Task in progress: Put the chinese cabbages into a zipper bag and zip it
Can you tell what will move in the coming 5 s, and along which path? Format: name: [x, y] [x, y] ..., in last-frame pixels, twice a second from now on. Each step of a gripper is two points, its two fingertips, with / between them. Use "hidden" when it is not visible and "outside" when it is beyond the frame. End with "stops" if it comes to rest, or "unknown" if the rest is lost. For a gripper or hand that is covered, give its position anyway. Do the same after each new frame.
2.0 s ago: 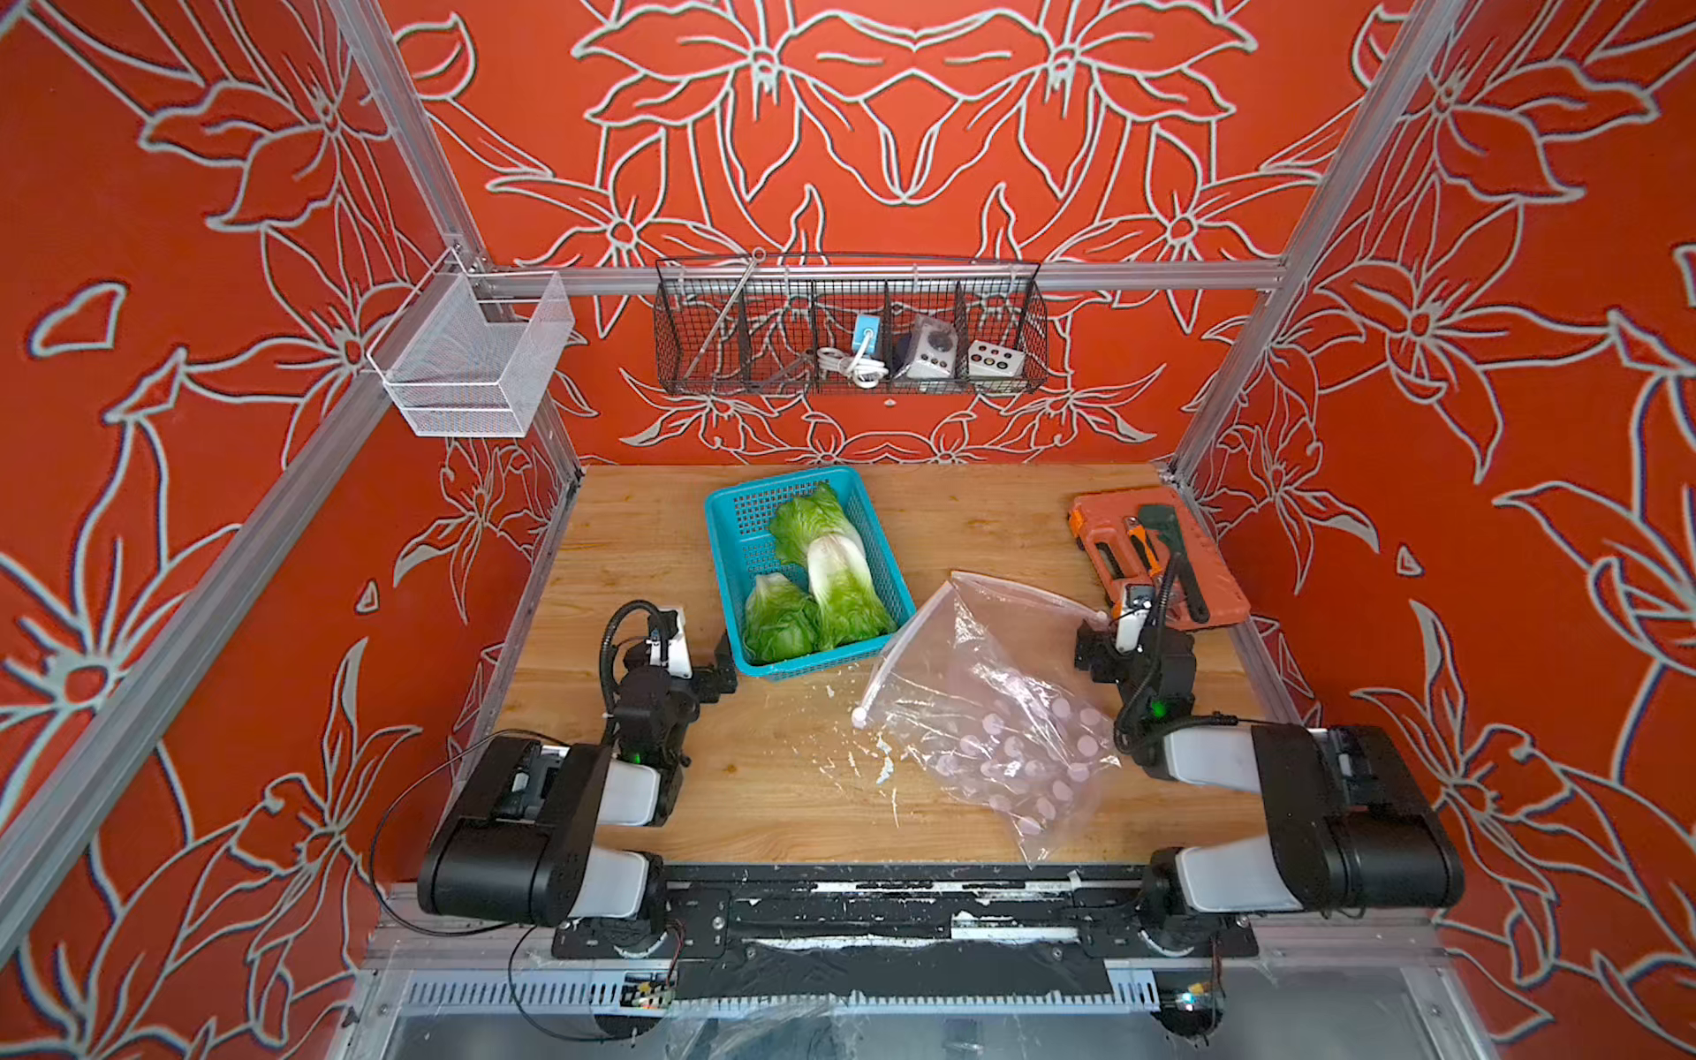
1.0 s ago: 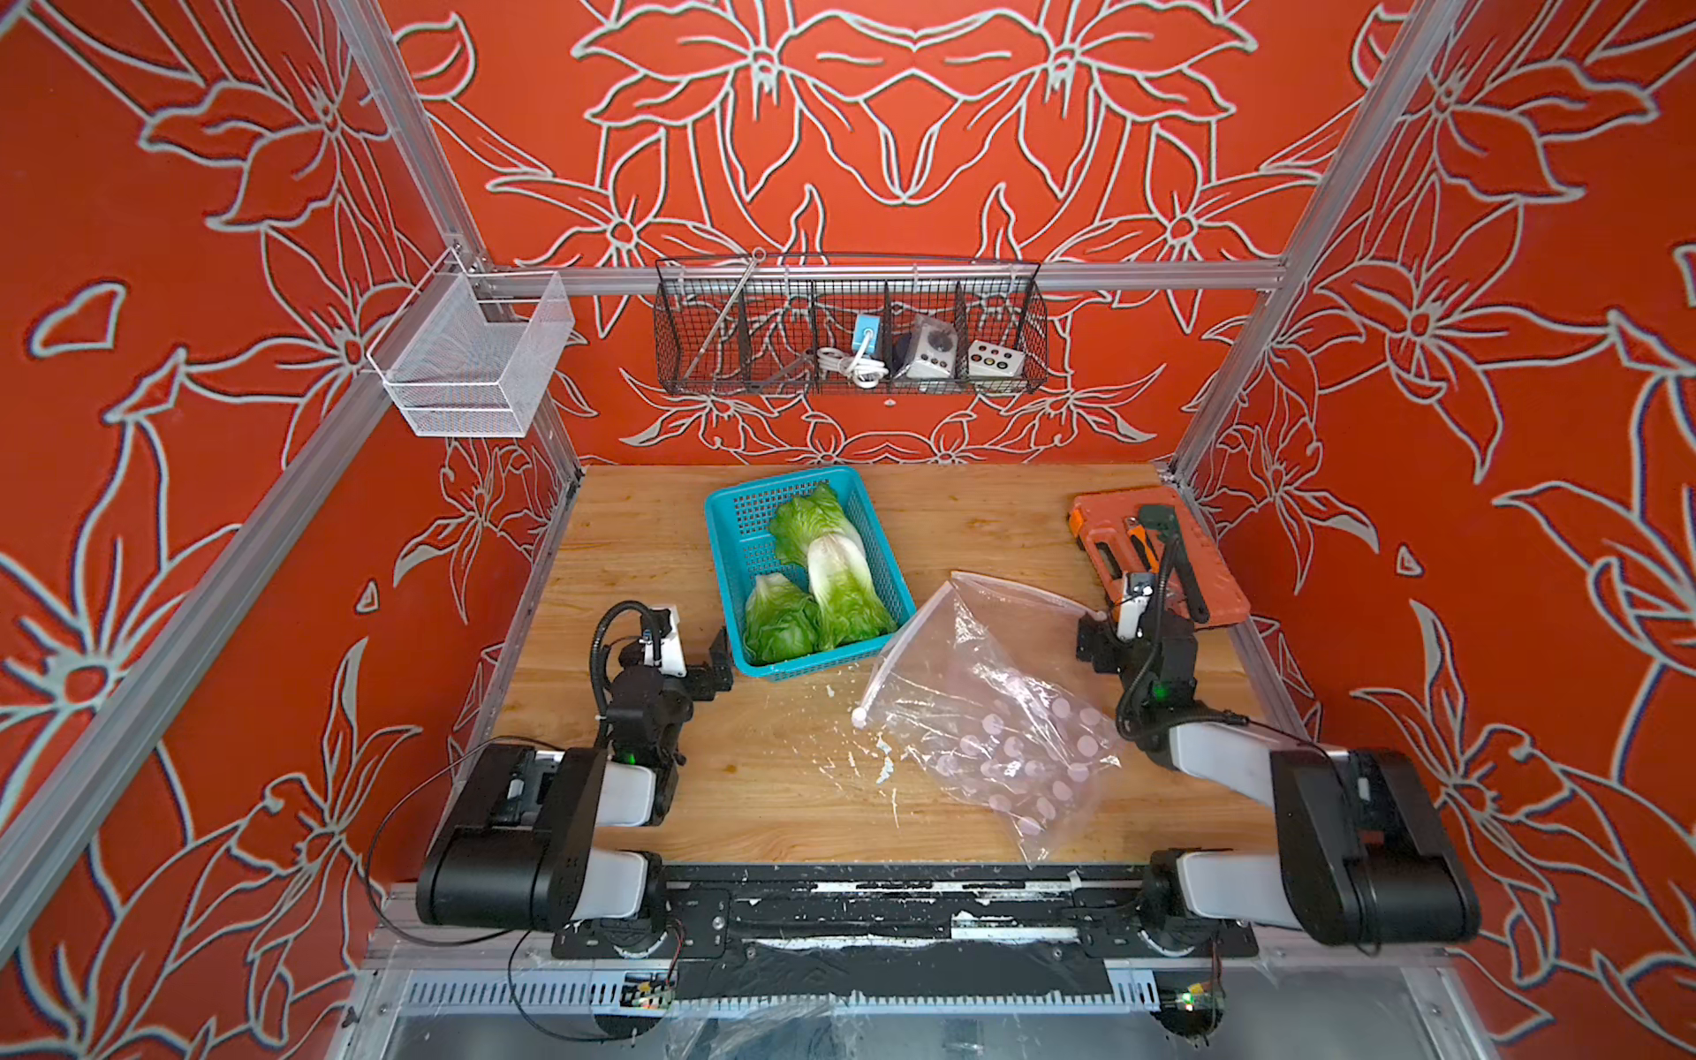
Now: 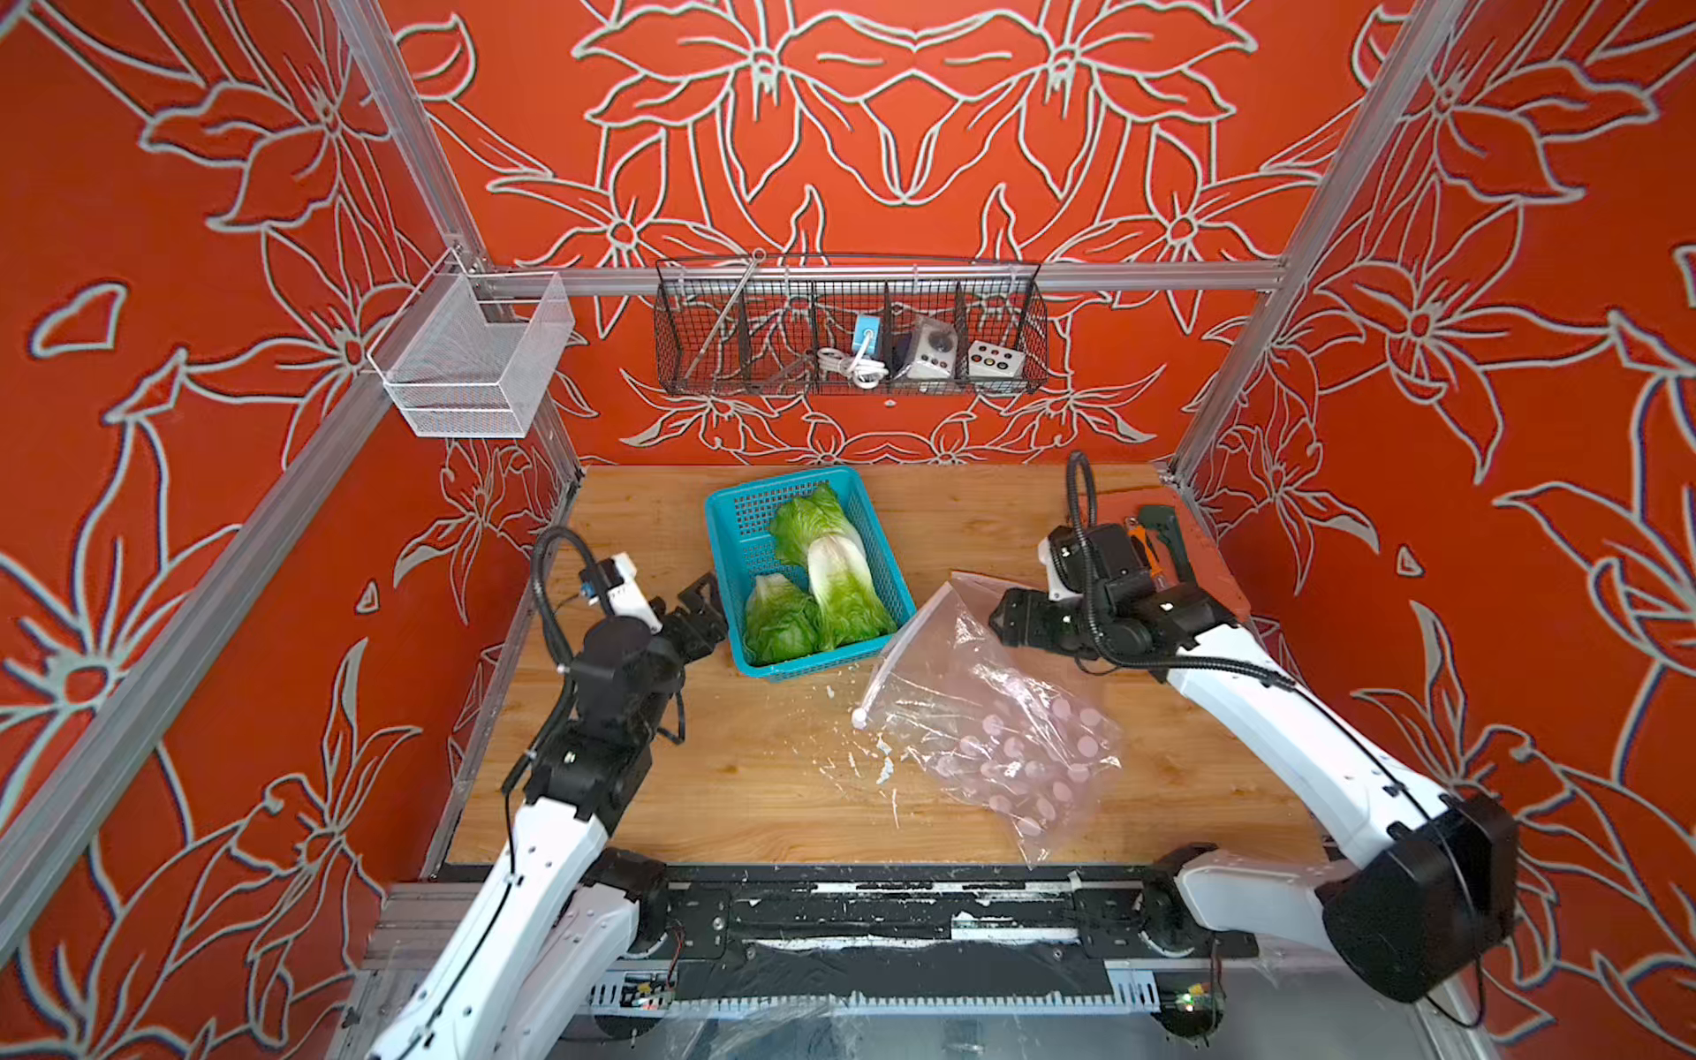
teal plastic basket: [808, 570] [808, 570] [816, 568] [833, 555] stops
chinese cabbage with long white stem: [845, 591] [845, 591] [853, 587] [879, 571] stops
leafy chinese cabbage: [779, 617] [779, 617] [789, 615] [815, 604] stops
clear pink-dotted zipper bag: [986, 705] [986, 705] [999, 719] [1004, 723] [1004, 723] [1017, 719] [1007, 715] [972, 689] [880, 655] [731, 599] [756, 590]
clear pink-dotted zipper bag: [991, 708] [991, 708] [1005, 719] [1010, 723] [1010, 723] [1024, 719] [1020, 715] [1002, 694] [980, 692] [965, 697] [965, 697]
robot's left gripper: [663, 599]/[711, 577] [701, 644]/[752, 626] [747, 658]/[774, 645] [787, 635]/[807, 623] [730, 625]/[762, 609] [728, 639]/[761, 624] [786, 672]/[817, 664] [832, 689]/[858, 681] [774, 606]/[775, 606] [697, 563]/[698, 563] [796, 624]/[796, 624]
robot's right gripper: [994, 619]/[1045, 629] [917, 611]/[975, 619] [932, 629]/[943, 630] [958, 600]/[964, 600] [893, 659]/[951, 655] [923, 668]/[933, 667] [921, 661]/[922, 661] [888, 654]/[889, 654] [836, 634]/[837, 634] [768, 585]/[778, 585] [909, 604]/[960, 601]

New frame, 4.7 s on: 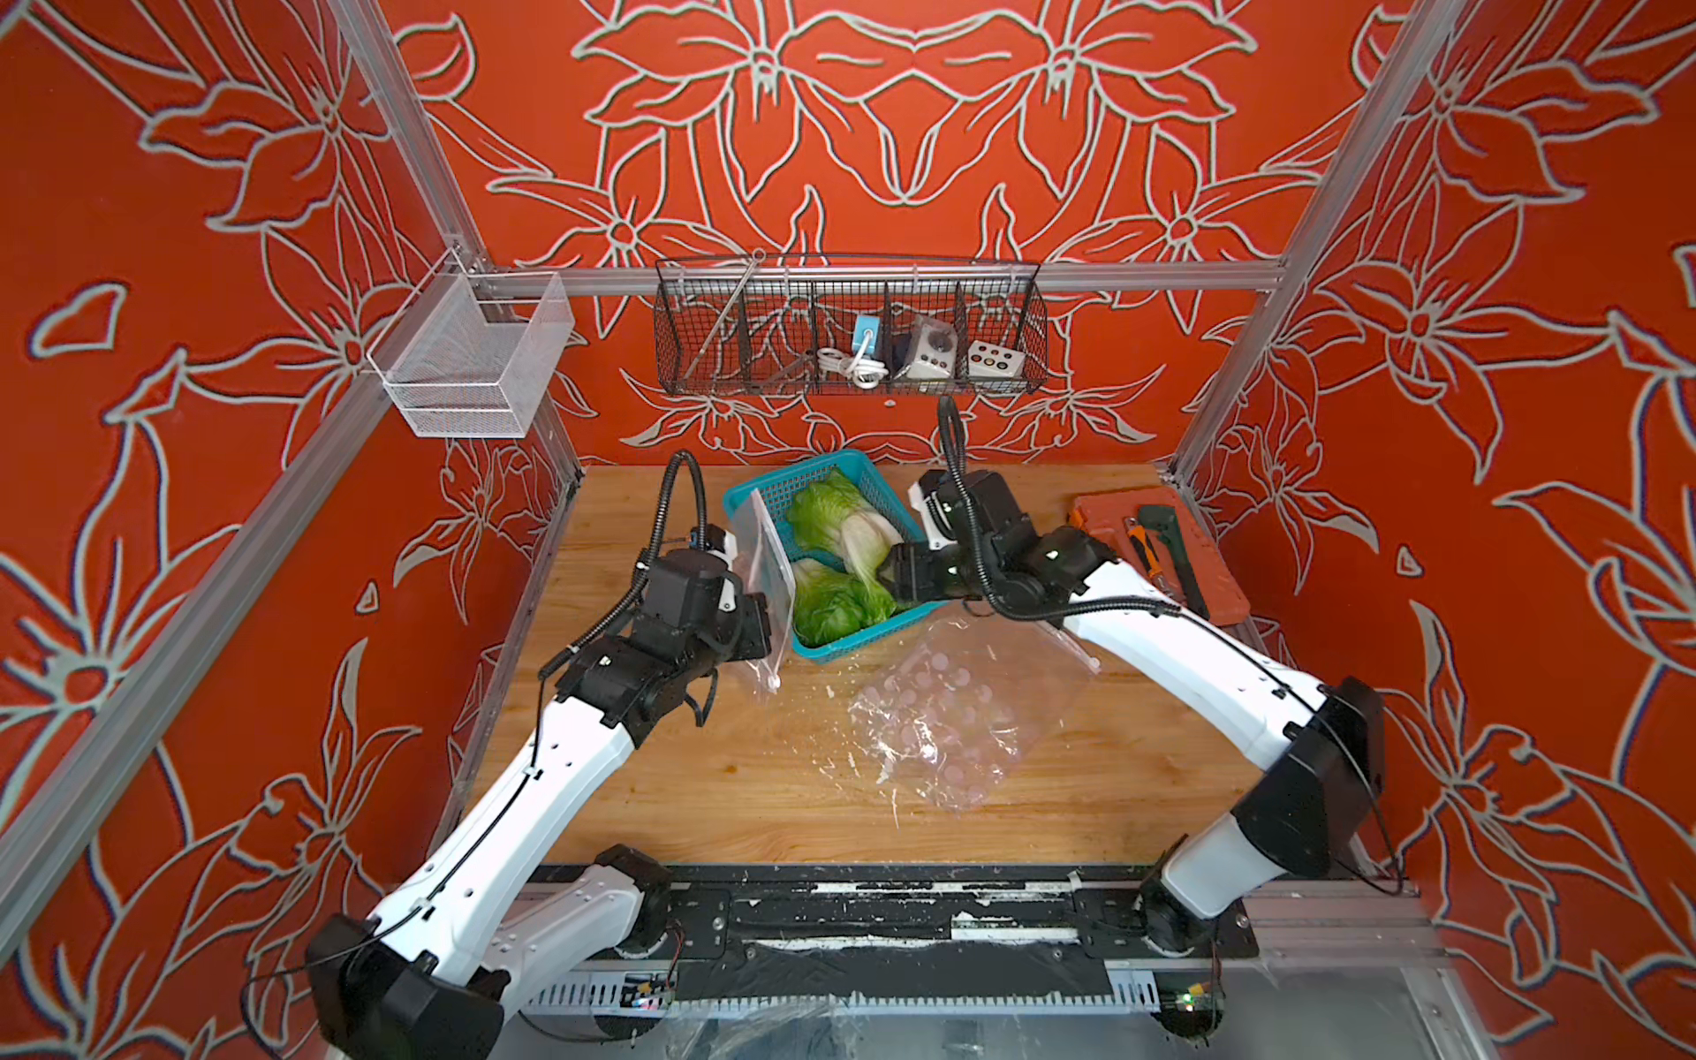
chinese cabbage with long white stem: [882, 567] [876, 566] [872, 559] [853, 589] [827, 596] [838, 603] [876, 621] [882, 633] [884, 636] [872, 640] [857, 634]
clear pink-dotted zipper bag: [755, 591] [757, 590] [755, 587] [750, 581] [744, 574] [762, 582] [793, 605] [802, 624] [801, 634] [783, 670] [776, 677]
robot's left gripper: [761, 608]/[761, 608] [800, 620]/[801, 620] [774, 604]/[774, 604] [769, 597]/[770, 597] [768, 599]/[768, 599] [774, 584]/[775, 584] [826, 631]/[826, 631] [834, 633]/[835, 633] stops
robot's right gripper: [873, 576]/[912, 574] [881, 605]/[932, 600] [894, 580]/[897, 580] [902, 602]/[905, 600] [861, 629]/[863, 628] [877, 635]/[879, 634] [930, 646]/[932, 644] [907, 653]/[909, 652] [891, 650]/[893, 649] [903, 665]/[904, 662] [919, 665]/[920, 662]

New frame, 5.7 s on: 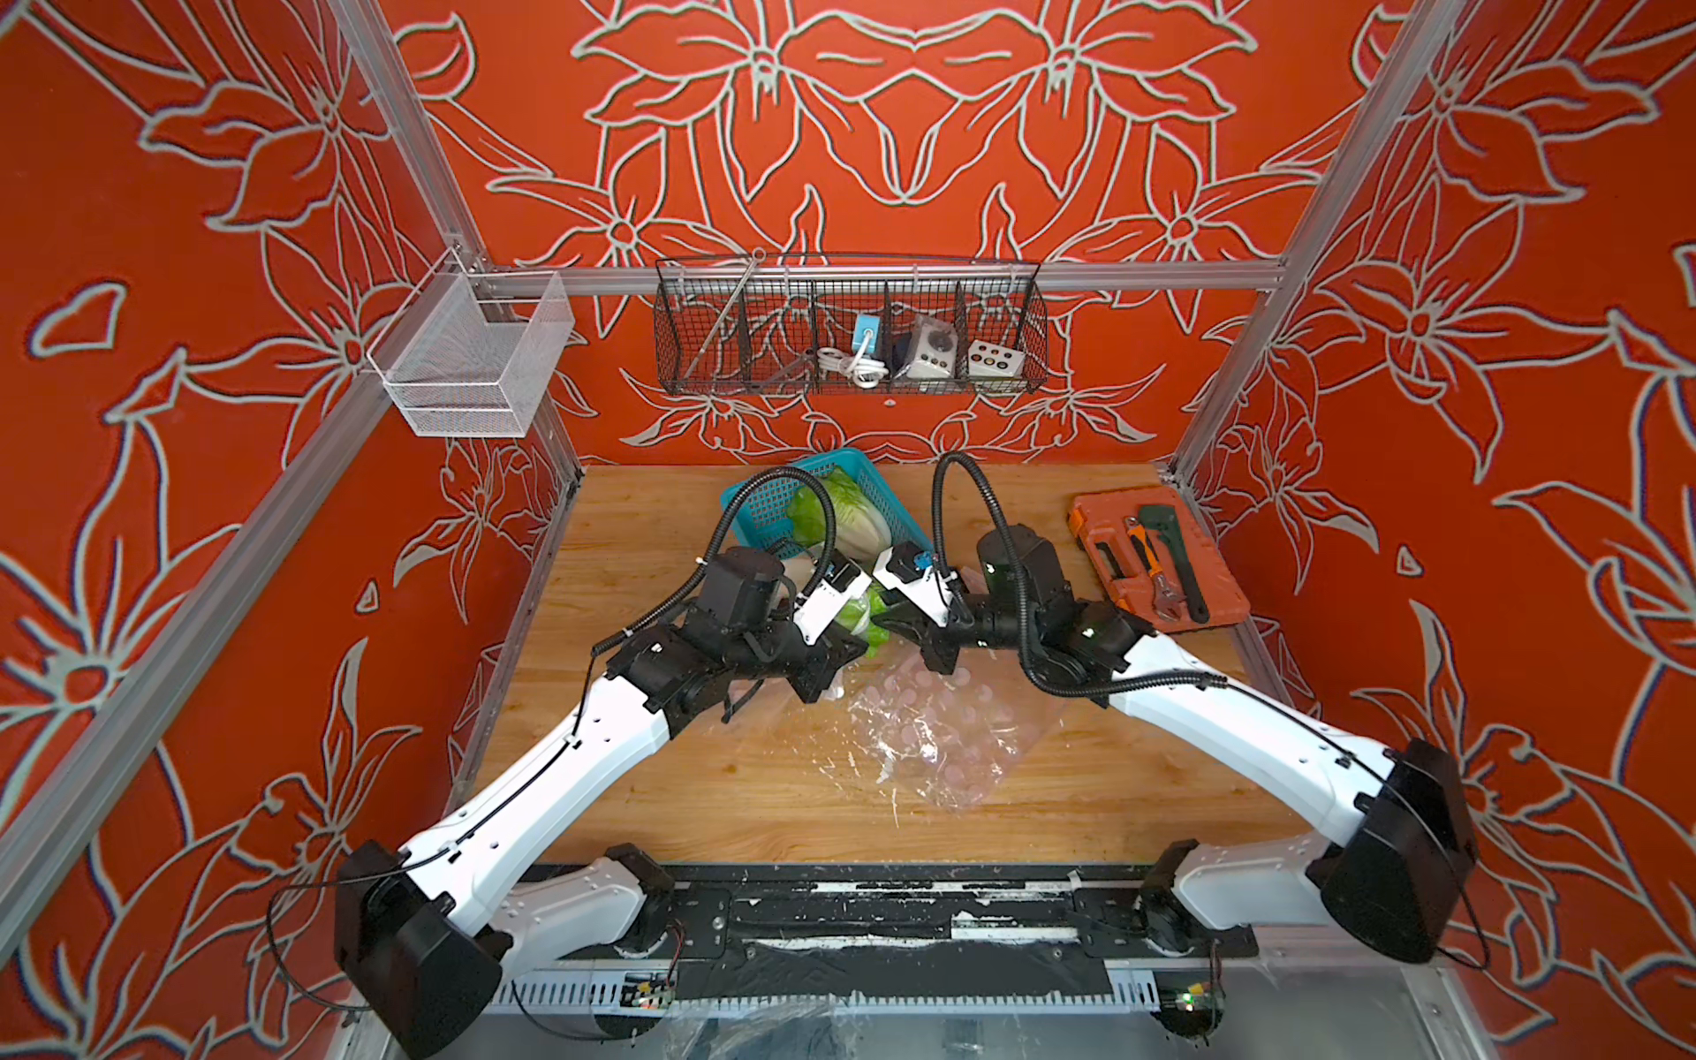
chinese cabbage with long white stem: [843, 620] [843, 655] [843, 658] [836, 637] [851, 622] [855, 622] [845, 619] [832, 606] [844, 623] [862, 637] [873, 633]
clear pink-dotted zipper bag: [782, 657] [761, 725] [758, 734] [760, 718] [784, 696] [790, 682] [773, 640] [751, 587] [777, 653] [805, 698] [815, 697]
robot's left gripper: [866, 648]/[866, 649] [847, 656]/[847, 656] [849, 650]/[850, 651] [857, 632]/[859, 633] [874, 644]/[883, 654] [861, 585]/[891, 600] [880, 594]/[883, 595] [869, 578]/[870, 578] [846, 574]/[847, 574] [852, 596]/[853, 596] [853, 587]/[853, 587]
robot's right gripper: [871, 621]/[872, 618] [865, 623]/[887, 602] [892, 664]/[927, 665] [855, 640]/[856, 640] [891, 622]/[892, 622] [882, 631]/[883, 630] [880, 632]/[880, 632] [842, 605]/[842, 604] [845, 618]/[863, 614] [883, 631]/[910, 632] [945, 665]/[961, 675]

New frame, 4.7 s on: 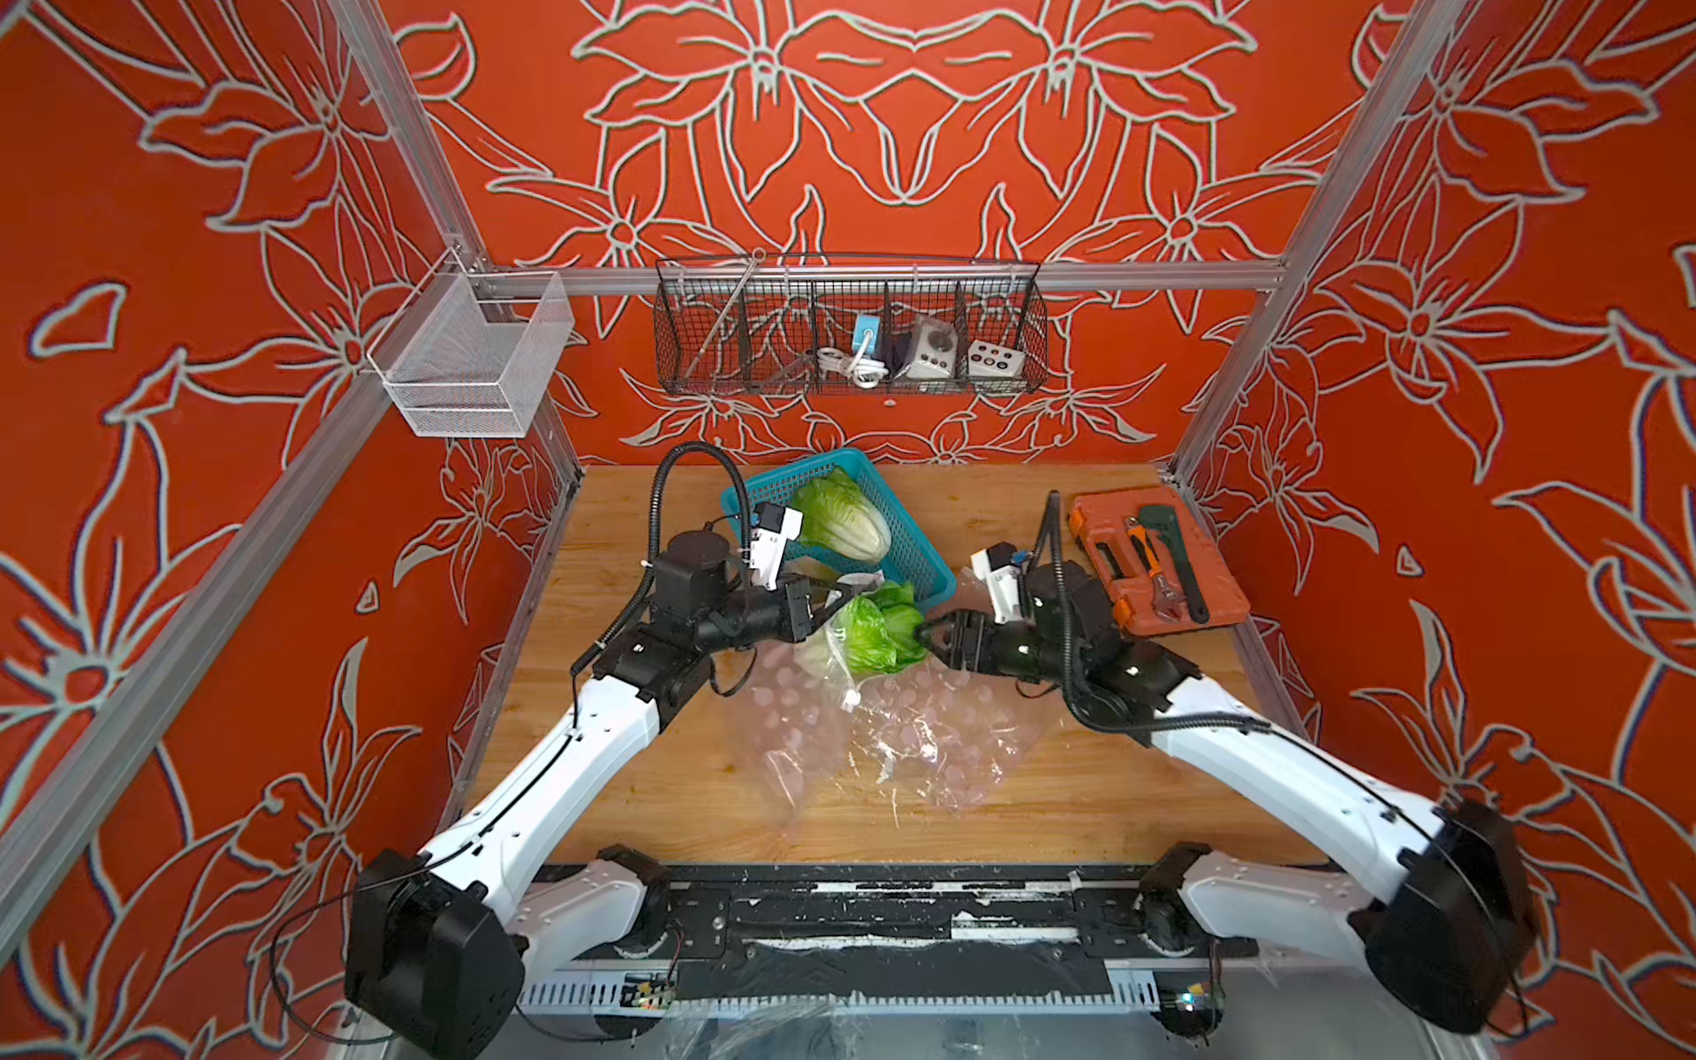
chinese cabbage with long white stem: [866, 636] [877, 631] [881, 632] [885, 633] [888, 631] [848, 609] [830, 689] [821, 682] [751, 662] [687, 648] [743, 671]
clear pink-dotted zipper bag: [808, 697] [819, 697] [823, 697] [827, 697] [824, 697] [859, 676] [816, 652] [807, 645] [751, 614] [711, 592] [757, 626]
robot's left gripper: [851, 592]/[852, 592] [856, 588]/[856, 588] [866, 593]/[867, 593] [866, 592]/[867, 592] [875, 592]/[876, 592] [814, 568]/[823, 568] [723, 526]/[727, 526] [690, 578]/[735, 573] [699, 564]/[700, 564] [741, 590]/[741, 590] [763, 583]/[763, 583]
robot's right gripper: [915, 632]/[943, 637] [933, 655]/[949, 669] [921, 627]/[930, 641] [931, 645]/[942, 657] [906, 646]/[914, 655] [889, 595]/[890, 595] [822, 564]/[823, 564] [799, 555]/[800, 555] [760, 542]/[761, 542] [775, 588]/[777, 588] [852, 548]/[896, 557]

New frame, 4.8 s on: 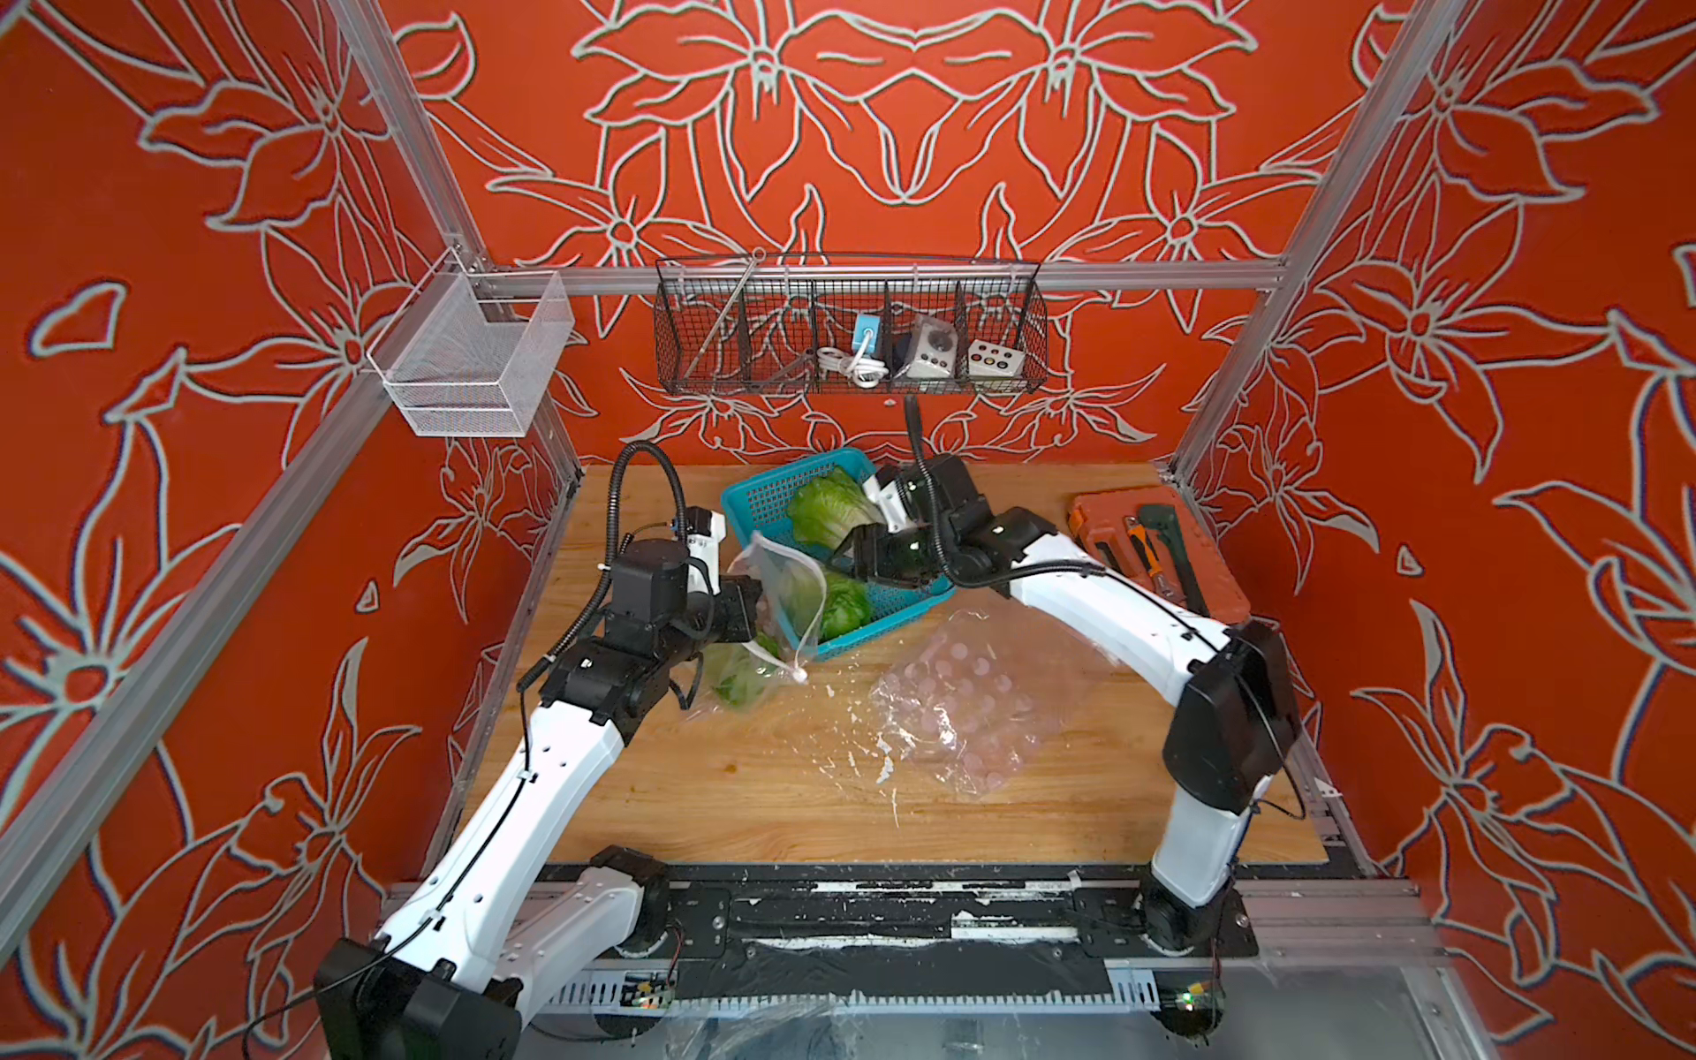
chinese cabbage with long white stem: [739, 670] [748, 672] [757, 674] [766, 676] [769, 678] [771, 681] [774, 684] stops
leafy chinese cabbage: [824, 602] [838, 589] [852, 577] [866, 564] [863, 585] [859, 605] [856, 625] [866, 657] [873, 667] [865, 659] [852, 656]
clear pink-dotted zipper bag: [755, 625] [760, 627] [764, 629] [768, 631] [771, 636] [774, 641] [776, 647] [786, 649] [791, 658] stops
robot's left gripper: [760, 586]/[760, 586] [748, 575]/[749, 575] [746, 573]/[747, 573] [746, 572]/[746, 572] [763, 564]/[764, 564] [771, 568]/[772, 568] [788, 572]/[789, 572] [809, 573]/[809, 573] [808, 593]/[817, 594] [819, 615]/[820, 615] [818, 620]/[818, 620]
robot's right gripper: [827, 564]/[858, 571] [837, 584]/[881, 591] [846, 580]/[850, 581] [886, 550]/[888, 550] [933, 536]/[936, 536] [897, 568]/[899, 568] [892, 614]/[894, 614] [893, 635]/[895, 635] [902, 647]/[904, 648] [894, 642]/[895, 642] [852, 631]/[854, 631]

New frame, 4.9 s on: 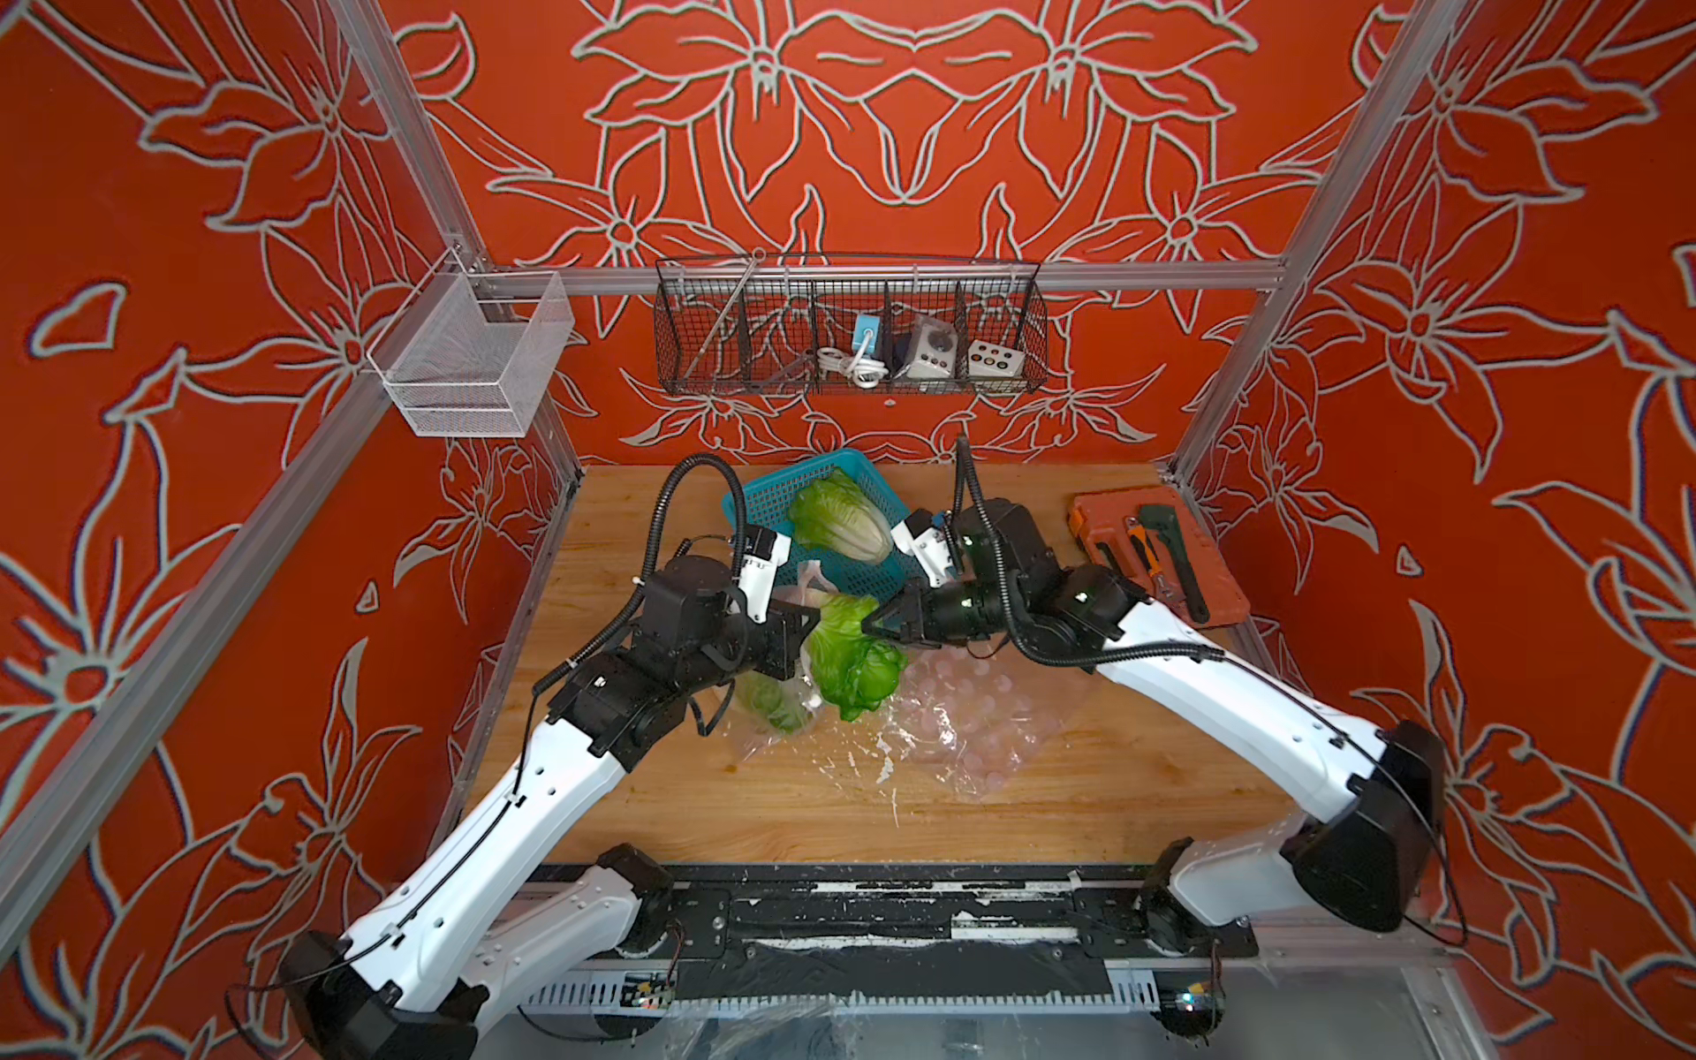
chinese cabbage with long white stem: [779, 694] [776, 700] [782, 710] [796, 684] [808, 664] [805, 674] [802, 680] [815, 691] [839, 705] [864, 718] [864, 718]
leafy chinese cabbage: [851, 655] [856, 660] [853, 673] [855, 652] [854, 634] [846, 625] [839, 616] [827, 609] [842, 617] [864, 631] [864, 631]
clear pink-dotted zipper bag: [790, 665] [792, 668] [803, 684] [818, 662] [828, 644] [823, 642] [818, 641] [822, 641] [844, 648] [869, 657] [869, 657]
robot's left gripper: [818, 615]/[819, 615] [807, 605]/[808, 605] [837, 644]/[837, 644] [859, 639]/[859, 639] [840, 599]/[840, 599] [814, 577]/[814, 577] [819, 572]/[820, 572] [788, 563]/[792, 562] [774, 540]/[797, 539] [812, 569]/[833, 578] [838, 557]/[852, 568]
robot's right gripper: [862, 627]/[864, 627] [861, 644]/[862, 643] [846, 640]/[848, 640] [858, 604]/[859, 605] [842, 606]/[843, 606] [849, 615]/[882, 609] [842, 680]/[874, 677] [846, 656]/[851, 653] [945, 620]/[950, 618] [982, 608]/[987, 605] [978, 603]/[983, 600]

